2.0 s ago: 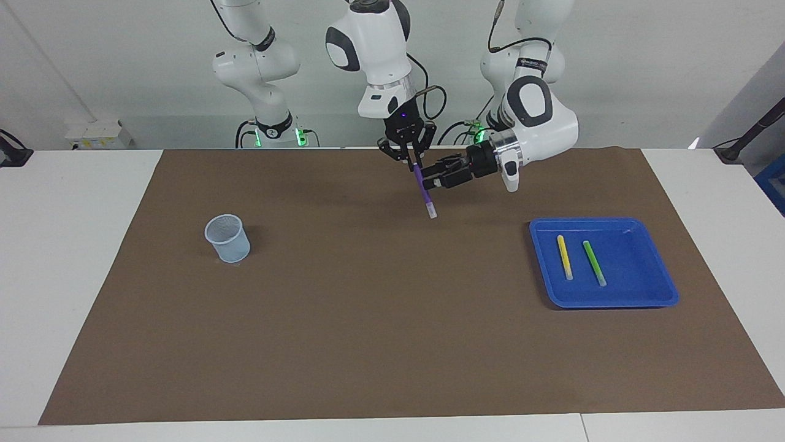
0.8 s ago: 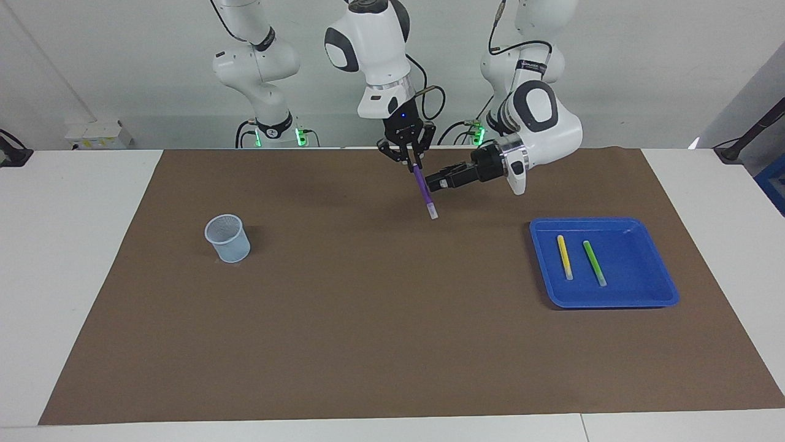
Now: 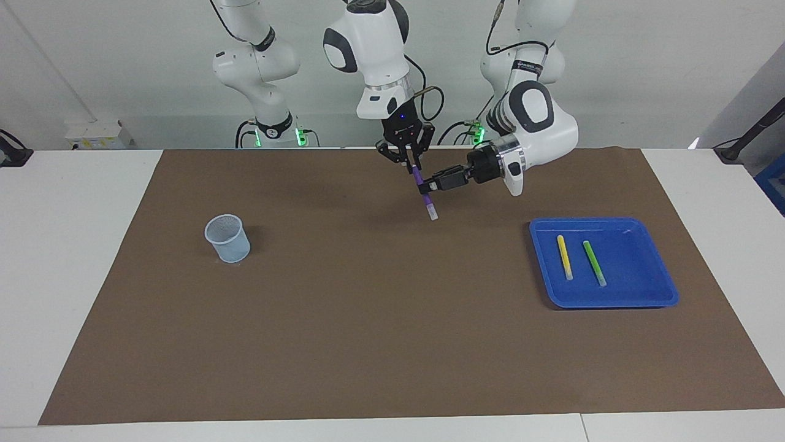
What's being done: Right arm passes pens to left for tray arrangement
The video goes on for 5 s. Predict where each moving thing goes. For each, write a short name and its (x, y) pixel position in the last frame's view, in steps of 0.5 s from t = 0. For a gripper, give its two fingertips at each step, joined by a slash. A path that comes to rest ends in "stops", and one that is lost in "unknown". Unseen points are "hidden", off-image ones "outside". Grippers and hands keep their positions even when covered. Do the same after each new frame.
purple pen: (424, 193) (423, 194) (424, 193) (424, 193) (427, 193) (455, 196) (503, 202) (576, 212) (628, 226) (628, 249) (618, 260)
robot's left gripper: (420, 191)/(419, 188) (419, 191)/(418, 190) (419, 189)/(418, 188) (417, 189)/(417, 188) (419, 189)/(422, 190) (443, 192)/(448, 193) (495, 200)/(501, 200) (572, 207)/(579, 206) (629, 220)/(636, 220) (619, 247)/(626, 246) (612, 256)/(618, 256)
robot's right gripper: (412, 172)/(418, 170) (412, 173)/(418, 171) (405, 176)/(423, 169) (371, 181)/(409, 168) (302, 182)/(341, 177) (232, 182)/(274, 179) (202, 189)/(246, 185) (205, 177)/(249, 172) (200, 178)/(243, 174) (179, 170)/(223, 168) (163, 164)/(207, 164)

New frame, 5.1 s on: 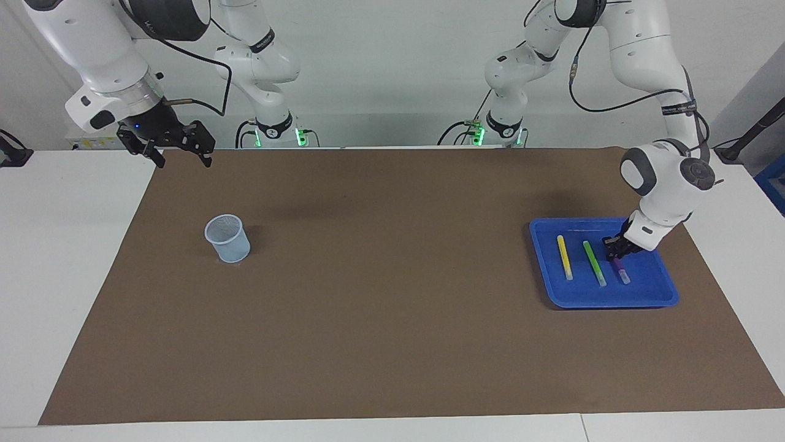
robot's left gripper: (611, 258)/(617, 257) (610, 258)/(618, 257) (595, 257)/(626, 254) (605, 250)/(635, 247) (610, 233)/(642, 231) (609, 213)/(645, 210) (607, 188)/(644, 185) (605, 161)/(643, 158) (602, 143)/(640, 141) (585, 147)/(624, 146) (589, 146)/(628, 145)

